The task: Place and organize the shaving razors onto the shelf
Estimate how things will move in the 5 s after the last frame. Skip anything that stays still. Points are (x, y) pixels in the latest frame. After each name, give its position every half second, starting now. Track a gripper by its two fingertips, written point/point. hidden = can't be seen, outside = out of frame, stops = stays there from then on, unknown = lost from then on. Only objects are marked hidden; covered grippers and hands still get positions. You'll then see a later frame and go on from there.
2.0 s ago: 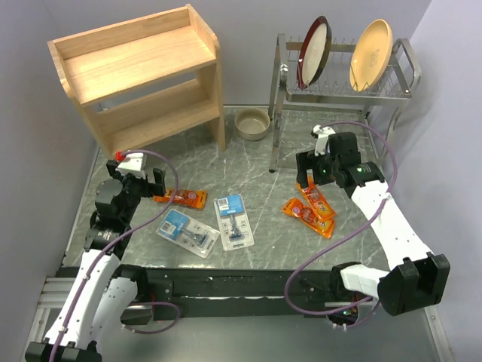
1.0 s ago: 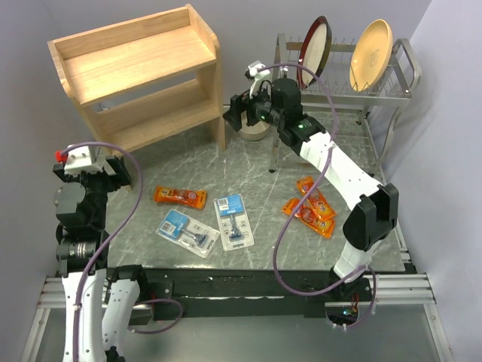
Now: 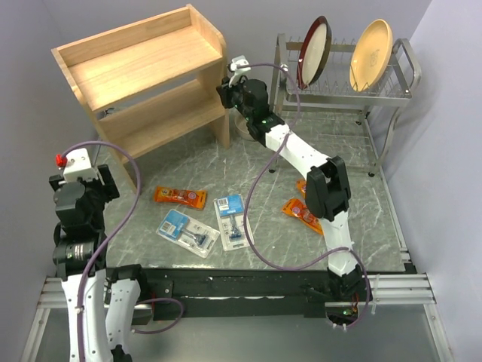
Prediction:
wooden two-tier shelf: (147, 86) (162, 94) (168, 98) (167, 97) (167, 91) stops
blue razor blister pack: (233, 222) (233, 222) (233, 222) (233, 222) (233, 222) (233, 222) (233, 222) (233, 222) (233, 222) (233, 210) (215, 138)
robot's left gripper: (77, 181)/(105, 175) (101, 169)/(105, 169) (110, 151)/(111, 150) (109, 156)/(109, 156) (117, 144)/(117, 144) (128, 159)/(154, 164) (131, 169)/(156, 166) (111, 174)/(138, 165) (113, 174)/(140, 165) (116, 174)/(143, 166) (135, 181)/(158, 173)
robot's right gripper: (218, 88)/(222, 86) (234, 98)/(238, 97) (238, 107)/(242, 106) (237, 109)/(241, 108) (236, 110)/(242, 109) (234, 143)/(256, 132) (233, 201)/(244, 194) (228, 231)/(242, 225) (229, 228)/(236, 226) (235, 210)/(238, 208) (213, 140)/(216, 138)

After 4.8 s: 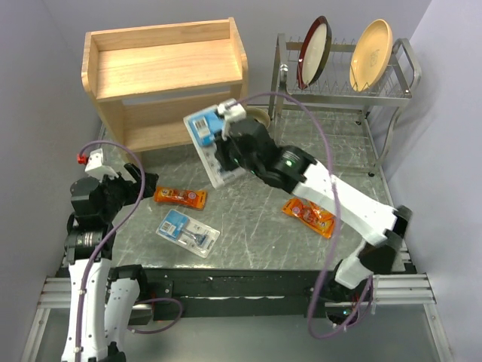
blue razor blister pack: (218, 143) (208, 126) (206, 110) (209, 125) (210, 128) (210, 128) (210, 128) (212, 127) (217, 124) (221, 121) (223, 119)
robot's left gripper: (133, 181)/(156, 174) (140, 177)/(161, 171) (146, 176)/(166, 171) (146, 178)/(166, 173) (167, 177)/(167, 177) (163, 175)/(163, 175) (183, 145)/(183, 145) (190, 133)/(190, 133) (201, 122)/(202, 122) (206, 117)/(208, 117) (183, 135)/(198, 135)
robot's right gripper: (218, 153)/(221, 152) (213, 134)/(216, 133) (205, 114)/(210, 112) (198, 113)/(218, 108) (232, 149)/(232, 149) (227, 159)/(227, 159) (230, 153)/(230, 153) (234, 151)/(234, 151) (234, 149)/(234, 149) (232, 145)/(232, 145) (226, 140)/(226, 140)

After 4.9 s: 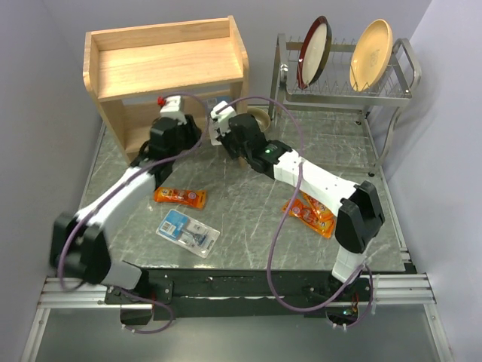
blue razor blister pack: (223, 119) (222, 115) (220, 112) stops
blue razor blister pack: (188, 233) (188, 233) (188, 233) (188, 233) (188, 233) (188, 233) (189, 212) (185, 174) (179, 137) (175, 134) (172, 130)
robot's left gripper: (189, 130)/(201, 130) (169, 162)/(191, 162) (163, 168)/(187, 167) (143, 181)/(169, 177) (107, 185)/(132, 171) (101, 187)/(124, 170) (102, 189)/(124, 172) (96, 178)/(120, 163) (98, 172)/(124, 159) (109, 177)/(133, 165) (114, 174)/(138, 164)
robot's right gripper: (228, 142)/(228, 142) (222, 134)/(222, 134) (218, 126)/(218, 126) (213, 164)/(221, 151) (197, 230)/(200, 216) (188, 242)/(193, 229) (189, 231)/(189, 231) (192, 159)/(193, 158) (180, 140)/(182, 140) (174, 128)/(176, 127) (164, 127)/(180, 124)

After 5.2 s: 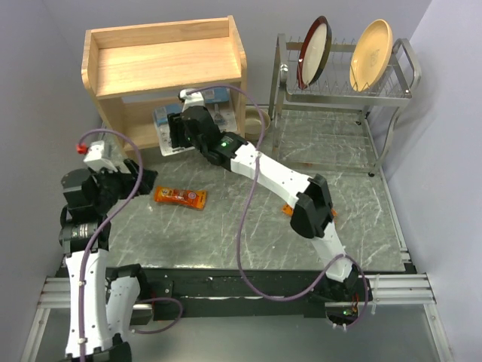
blue razor blister pack: (172, 130) (173, 129) (173, 129) (173, 129) (163, 130) (145, 131) (140, 132) (140, 135) stops
robot's left gripper: (132, 174)/(155, 171) (148, 173)/(167, 170) (159, 161)/(166, 148) (164, 155)/(166, 149) (152, 149)/(152, 148) (136, 151)/(136, 151) (122, 151)/(122, 151) (119, 154)/(119, 150) (115, 167)/(116, 152) (135, 175)/(135, 175) (147, 172)/(147, 172)
robot's right gripper: (170, 135)/(187, 130) (185, 138)/(201, 133) (232, 154)/(248, 148) (236, 163)/(252, 156) (235, 162)/(252, 155) (234, 166)/(250, 159) (234, 170)/(249, 163) (232, 171)/(248, 164) (232, 171)/(248, 164) (235, 170)/(251, 163) (236, 171)/(252, 165)

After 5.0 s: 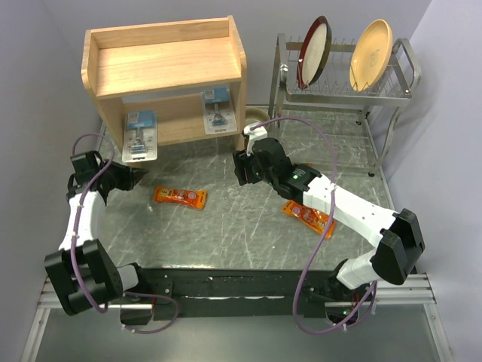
blue razor blister pack: (140, 136) (142, 127) (145, 126) (145, 126) (145, 125) (145, 125) (146, 123) (146, 123) (145, 123) (140, 125) (140, 125)
robot's left gripper: (146, 170)/(146, 170) (144, 154)/(144, 154) (148, 152)/(148, 152) (135, 163)/(135, 160) (126, 170)/(126, 167) (122, 171)/(122, 168) (123, 171)/(123, 168) (124, 171)/(125, 168) (125, 171)/(125, 168) (125, 171)/(125, 167) (125, 178)/(129, 160)
robot's right gripper: (236, 171)/(252, 164) (235, 172)/(251, 165) (225, 163)/(240, 155) (183, 130)/(190, 127) (166, 130)/(171, 127) (146, 137)/(151, 134) (140, 136)/(157, 127) (135, 138)/(155, 128) (128, 144)/(145, 133) (125, 145)/(142, 133) (167, 162)/(187, 146)

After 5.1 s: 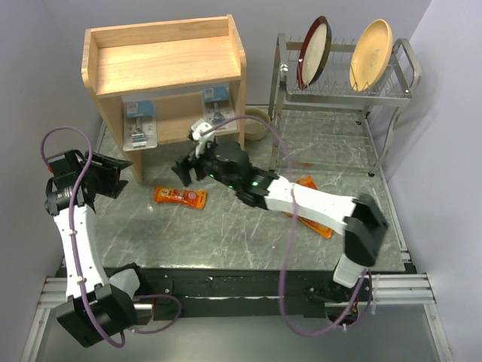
orange razor packet: (180, 197) (180, 197) (180, 197) (178, 195) (177, 193) (178, 192) (178, 192) (178, 190) (185, 185) (191, 161) (175, 115)
robot's left gripper: (126, 180)/(130, 162) (130, 201)/(133, 186) (127, 206)/(130, 190) (134, 214)/(138, 194) (145, 222)/(149, 202) (159, 216)/(163, 202) (173, 209)/(179, 199) (180, 207)/(181, 206) (189, 201)/(189, 201) (191, 192)/(191, 192) (152, 117)/(152, 117)
robot's right gripper: (172, 167)/(191, 149) (187, 214)/(198, 198) (183, 210)/(196, 197) (190, 202)/(203, 194) (191, 207)/(197, 204) (185, 198)/(197, 194) (200, 192)/(214, 189) (204, 187)/(218, 184) (212, 189)/(227, 183) (228, 184)/(242, 177) (227, 183)/(239, 173)

